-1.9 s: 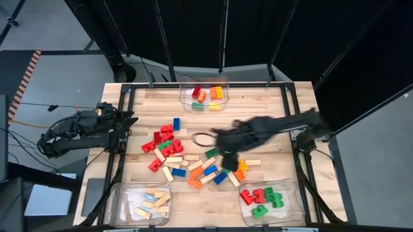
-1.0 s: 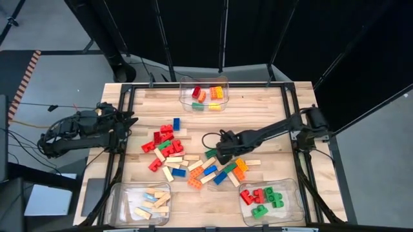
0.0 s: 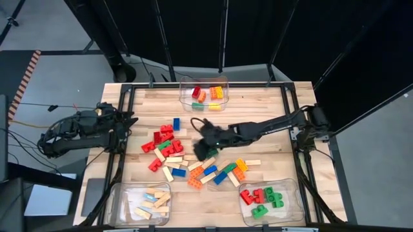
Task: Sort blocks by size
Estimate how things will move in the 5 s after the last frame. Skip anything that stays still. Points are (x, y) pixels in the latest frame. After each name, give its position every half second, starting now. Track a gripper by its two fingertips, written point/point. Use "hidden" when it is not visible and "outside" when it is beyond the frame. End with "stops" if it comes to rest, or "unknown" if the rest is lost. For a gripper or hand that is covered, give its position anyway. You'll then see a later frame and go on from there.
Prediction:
wooden block with blue side: hidden hidden (153, 191) (162, 194) (168, 197) stops
plain wooden block: (208, 163) (208, 163) (208, 163) (208, 163) (208, 163) (208, 163) (207, 162) (190, 145) (186, 140) stops
robot's right gripper: (194, 145)/(197, 142) (157, 173)/(157, 168) (151, 198)/(150, 193) (161, 189)/(160, 182) (214, 158)/(211, 149) (216, 159)/(212, 148) (215, 157)/(212, 147) (213, 151)/(211, 145) (204, 102)/(207, 97) (200, 96)/(210, 89) (218, 146)/(222, 135)

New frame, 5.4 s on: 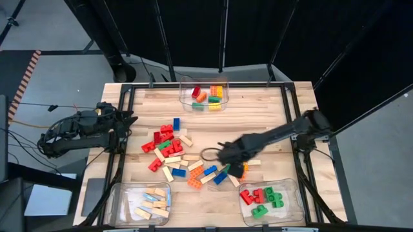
yellow toy brick: (242, 165) (242, 164) (243, 164) (243, 164) (243, 164) (243, 166) hidden (213, 84) (207, 96) stops
orange toy brick: (239, 173) (237, 167) (235, 161) (234, 158) (231, 158) hidden (231, 157) stops
robot's right gripper: (237, 164)/(241, 152) (239, 169)/(245, 160) (234, 155)/(241, 146) (234, 156)/(242, 148) (237, 165)/(245, 157) (238, 167)/(242, 163) (217, 135)/(221, 131) (210, 85)/(214, 84) (203, 93)/(210, 90) (247, 127)/(249, 119) (258, 160)/(260, 152)

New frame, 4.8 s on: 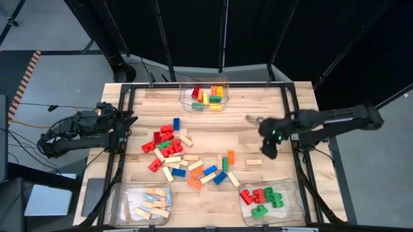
wooden block with pink side: (254, 162) (254, 162) hidden hidden hidden (151, 192) (155, 197) (160, 203) (164, 208) stops
robot's right gripper: (260, 150)/(262, 143) (256, 165)/(256, 154) (252, 164)/(253, 155) (239, 157)/(239, 152) (177, 157)/(178, 151) (150, 190)/(149, 185) (151, 194)/(148, 183) (216, 161)/(215, 150) (225, 151)/(233, 145) (225, 153)/(234, 149) (229, 157)/(234, 156)

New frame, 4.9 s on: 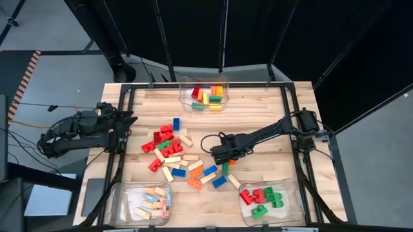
orange toy brick: (232, 159) (230, 150) hidden (212, 91) (214, 89) (214, 89) (214, 89) (214, 89) (214, 89) hidden (214, 89)
green toy brick: (225, 169) (225, 169) (225, 169) (225, 169) (225, 169) hidden hidden hidden hidden hidden (206, 93)
robot's right gripper: (227, 158)/(235, 155) (222, 143)/(227, 142) (201, 90)/(206, 90) (200, 81)/(210, 81) (212, 140)/(221, 135) (224, 163)/(234, 162) (222, 167)/(231, 166) (225, 163)/(228, 163) (208, 130)/(211, 129) (207, 88)/(214, 88) (202, 121)/(207, 117)

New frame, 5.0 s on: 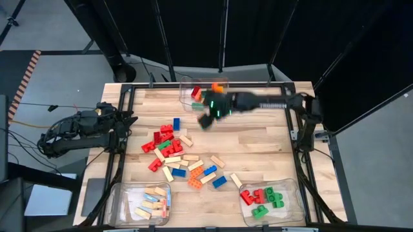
wooden block with orange side: (217, 161) (217, 161) hidden hidden hidden hidden hidden hidden (150, 189) (135, 191) (132, 191)
robot's right gripper: (202, 121)/(207, 117) (212, 152)/(217, 147) (213, 160)/(218, 154) (212, 161)/(217, 155) (219, 162)/(221, 159) (211, 151)/(214, 148) (180, 163)/(181, 160) (155, 187)/(155, 183) (154, 195)/(153, 189) (206, 174)/(204, 167) (207, 179)/(205, 172)

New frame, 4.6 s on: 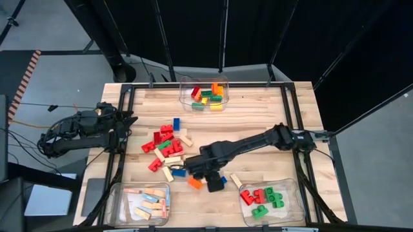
blue toy brick: (219, 182) (221, 185) (224, 187) (225, 189) (225, 189) (225, 189) (225, 189) (225, 189) (225, 189) hidden hidden
robot's right gripper: (209, 177)/(208, 170) (206, 180)/(205, 173) (208, 174)/(208, 170) (203, 108)/(206, 104) (204, 94)/(211, 89) (214, 143)/(214, 134) (226, 190)/(220, 182) (214, 174)/(213, 167) (220, 190)/(220, 190) (225, 196)/(225, 196) (226, 193)/(226, 193)

